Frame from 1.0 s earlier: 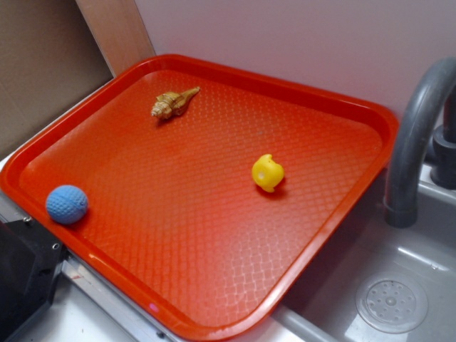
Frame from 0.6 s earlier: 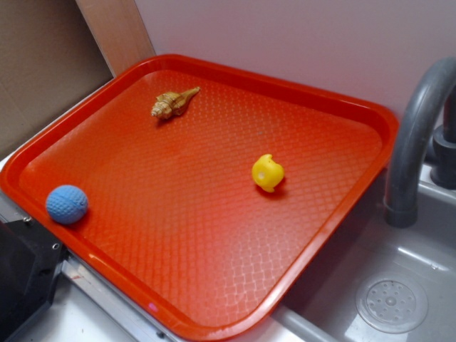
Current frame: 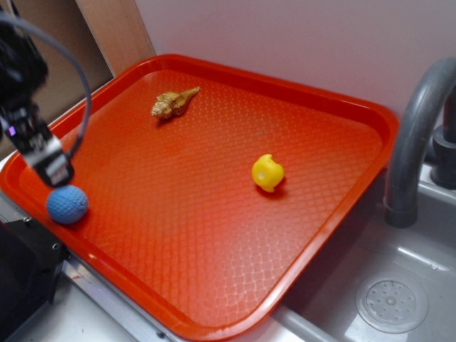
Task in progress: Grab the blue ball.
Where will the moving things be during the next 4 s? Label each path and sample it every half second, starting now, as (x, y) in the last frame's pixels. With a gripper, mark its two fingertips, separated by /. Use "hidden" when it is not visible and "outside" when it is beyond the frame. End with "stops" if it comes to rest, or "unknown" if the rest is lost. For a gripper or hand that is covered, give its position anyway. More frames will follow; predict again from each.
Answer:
black robot gripper: (63, 182)/(31, 158) (83, 225)/(55, 198) (76, 219)/(61, 204) (56, 126)/(45, 118) (33, 38)/(21, 33) (54, 142)/(25, 123) (76, 198)/(44, 173) (90, 224)/(61, 197) (89, 225)/(67, 205)

